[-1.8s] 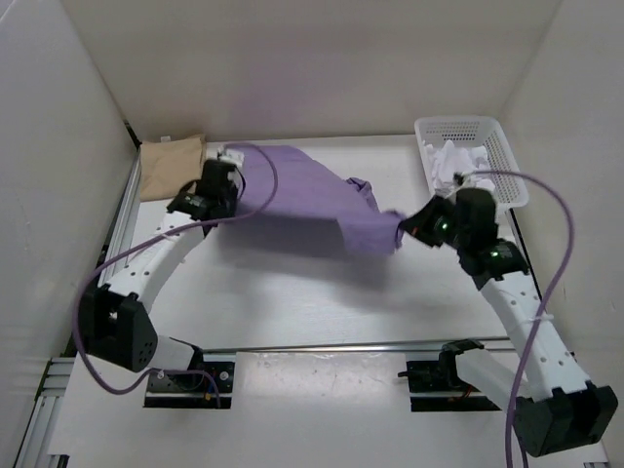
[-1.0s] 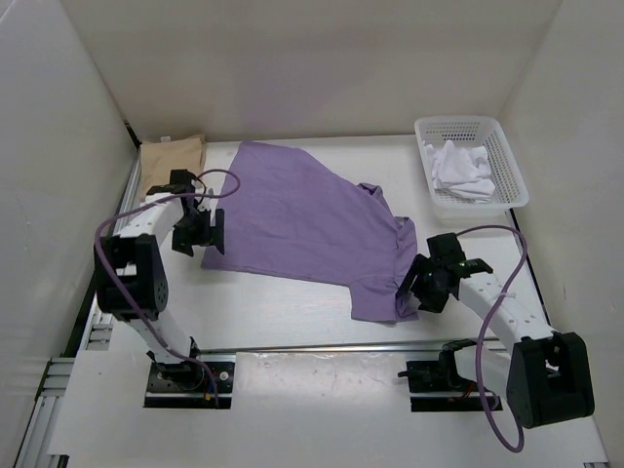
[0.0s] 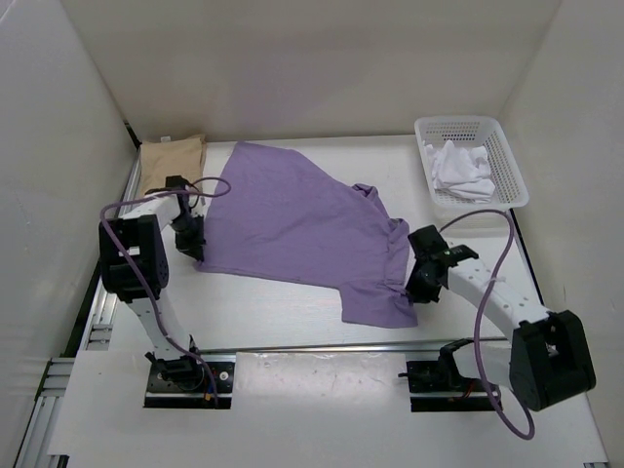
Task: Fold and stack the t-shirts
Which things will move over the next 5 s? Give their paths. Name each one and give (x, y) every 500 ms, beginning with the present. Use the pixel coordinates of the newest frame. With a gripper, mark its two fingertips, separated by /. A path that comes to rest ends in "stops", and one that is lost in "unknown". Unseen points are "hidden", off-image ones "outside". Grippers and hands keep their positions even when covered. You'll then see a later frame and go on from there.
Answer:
purple t-shirt: (299, 234) (292, 235) (287, 236) (287, 237) (287, 237) (291, 224) (308, 173) (312, 156) (312, 239) (312, 232) (310, 221)
robot's left gripper: (201, 259)/(201, 259) (189, 269)/(189, 269) (189, 271)/(189, 271) (189, 273)/(189, 273) (189, 273)/(189, 273) (193, 277)/(193, 277) (207, 125)/(207, 125) (183, 140)/(183, 140) (201, 284)/(201, 284) (193, 266)/(193, 266) (198, 241)/(198, 241)
robot's right gripper: (411, 299)/(413, 299) (400, 280)/(418, 286) (393, 298)/(416, 307) (392, 289)/(414, 298) (389, 313)/(413, 318) (390, 303)/(390, 303) (404, 98)/(404, 98) (434, 171)/(434, 171) (396, 305)/(396, 305) (405, 276)/(405, 276) (402, 243)/(402, 243)

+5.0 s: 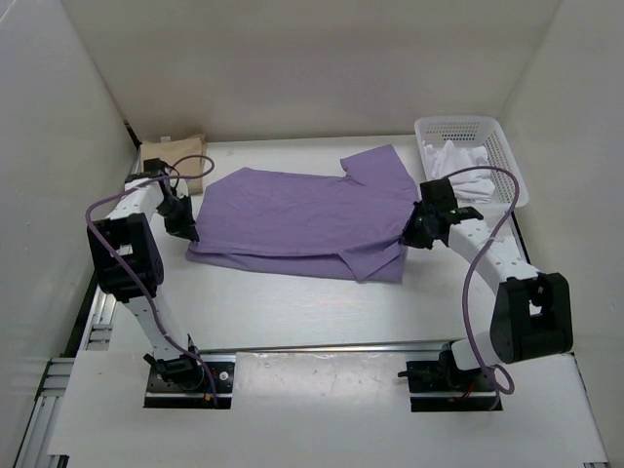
purple t-shirt: (310, 220) (308, 222) (302, 171) (324, 163) (316, 212) (305, 235) (305, 223) (306, 218) (306, 218) (306, 218) (306, 224)
robot's left gripper: (197, 239)/(197, 239) (186, 261)/(186, 261) (193, 140)/(193, 140) (163, 132)/(163, 132) (192, 261)/(192, 261) (180, 287)/(180, 287) (181, 252)/(181, 252) (181, 242)/(185, 240) (169, 239)/(186, 233) (175, 268)/(192, 262) (185, 265)/(185, 265)
robot's right gripper: (402, 241)/(402, 241) (400, 280)/(400, 280) (384, 152)/(384, 152) (439, 122)/(439, 122) (392, 309)/(392, 309) (399, 296)/(399, 296) (404, 249)/(404, 249) (399, 229)/(399, 229) (397, 223)/(410, 229) (406, 258)/(420, 267) (412, 260)/(412, 260)

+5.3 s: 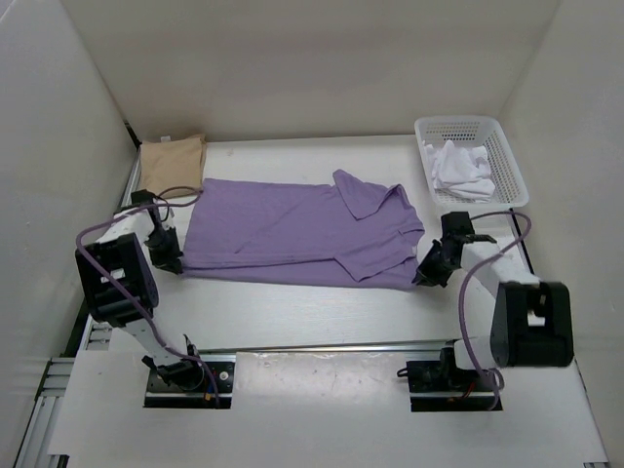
purple t-shirt: (306, 232) (306, 248) stops
robot's left gripper: (179, 272)/(179, 272) (164, 281)/(179, 276) (177, 284)/(186, 281) (184, 277)/(186, 276) (186, 274)/(188, 273) (189, 262)/(189, 262) (180, 254)/(191, 250) (190, 250)/(199, 248) (178, 267)/(199, 264) (186, 283)/(200, 281) (192, 287)/(192, 287)
robot's right gripper: (416, 282)/(416, 282) (418, 306)/(418, 306) (419, 305)/(419, 305) (419, 307)/(419, 307) (419, 307)/(419, 307) (421, 307)/(421, 307) (421, 307)/(421, 307) (421, 307)/(421, 307) (422, 306)/(430, 312) (424, 306)/(424, 306) (426, 308)/(426, 308)

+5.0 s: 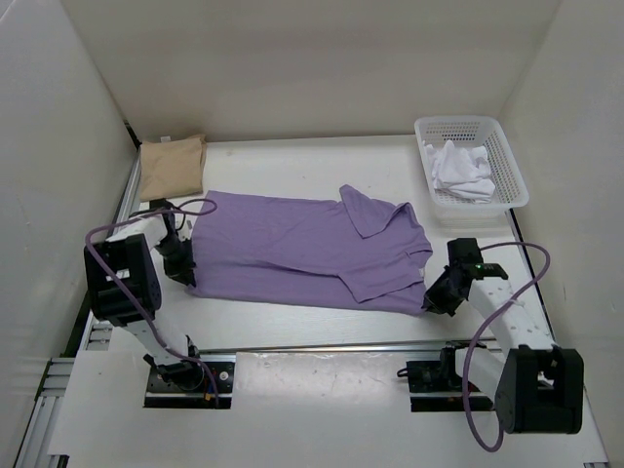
purple t-shirt: (307, 251) (306, 271) (306, 277) (306, 277) (306, 277) (306, 277) (306, 277) (306, 277) (306, 277) (306, 278) (305, 286)
robot's left gripper: (193, 285)/(193, 285) (176, 329)/(193, 325) (155, 247)/(181, 240) (170, 215)/(192, 210) (175, 219)/(197, 214) (182, 224)/(204, 217) (189, 226)/(205, 220) (199, 225)/(201, 224) (200, 225)/(200, 225) (196, 226)/(196, 226) (191, 229)/(191, 229)
robot's right gripper: (426, 307)/(426, 307) (430, 317)/(437, 327) (413, 258)/(425, 266) (360, 242)/(369, 248) (351, 252)/(361, 259) (359, 252)/(371, 261) (360, 252)/(372, 260) (359, 248)/(367, 255) (362, 252)/(362, 252) (381, 230)/(381, 230) (424, 259)/(424, 259)

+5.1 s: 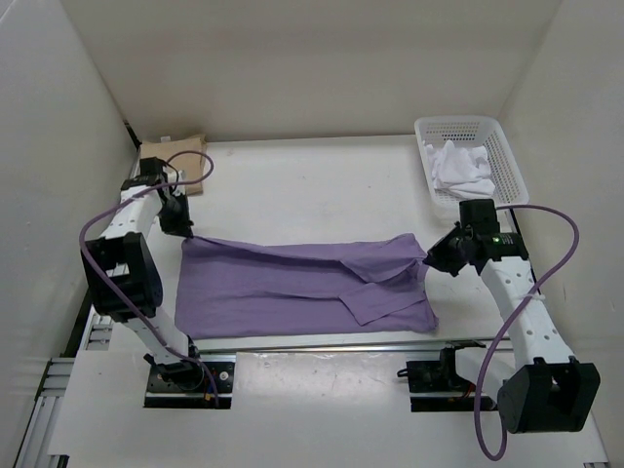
robot's left gripper: (191, 235)/(191, 235) (193, 262)/(193, 262) (187, 270)/(197, 269) (188, 261)/(204, 258) (193, 286)/(206, 286) (221, 217)/(239, 221) (355, 270)/(365, 282) (374, 267)/(381, 275) (371, 267)/(379, 278) (374, 273)/(374, 273) (370, 269)/(373, 273)
robot's right gripper: (425, 260)/(425, 260) (423, 267)/(423, 267) (422, 264)/(422, 264) (421, 269)/(421, 269) (422, 269)/(422, 269) (417, 236)/(417, 236) (411, 230)/(411, 230) stops

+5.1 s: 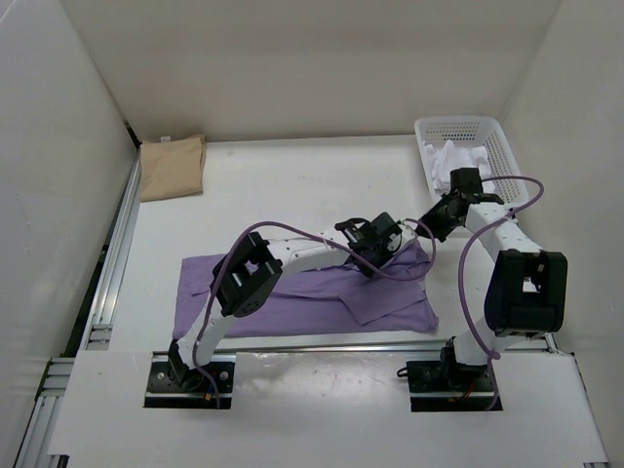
purple t-shirt: (307, 290) (307, 290) (307, 290) (307, 291) (307, 291) (306, 291) (304, 276) (302, 265) stops
robot's left gripper: (371, 269)/(373, 272) (367, 267)/(367, 267) (354, 277)/(354, 277) (353, 288)/(353, 288) (334, 283)/(348, 298) (195, 250)/(214, 250) (182, 254)/(200, 252) (169, 224)/(191, 220) (185, 262)/(204, 259) (198, 266)/(207, 264) (202, 265)/(202, 265)
robot's right gripper: (415, 232)/(415, 232) (416, 235)/(416, 235) (413, 288)/(413, 288) (418, 303)/(418, 303) (422, 293)/(429, 299) (404, 248)/(406, 249) (400, 244)/(403, 245) (396, 229)/(399, 230) (400, 245)/(406, 247) (407, 274)/(414, 277) (405, 278)/(405, 278)

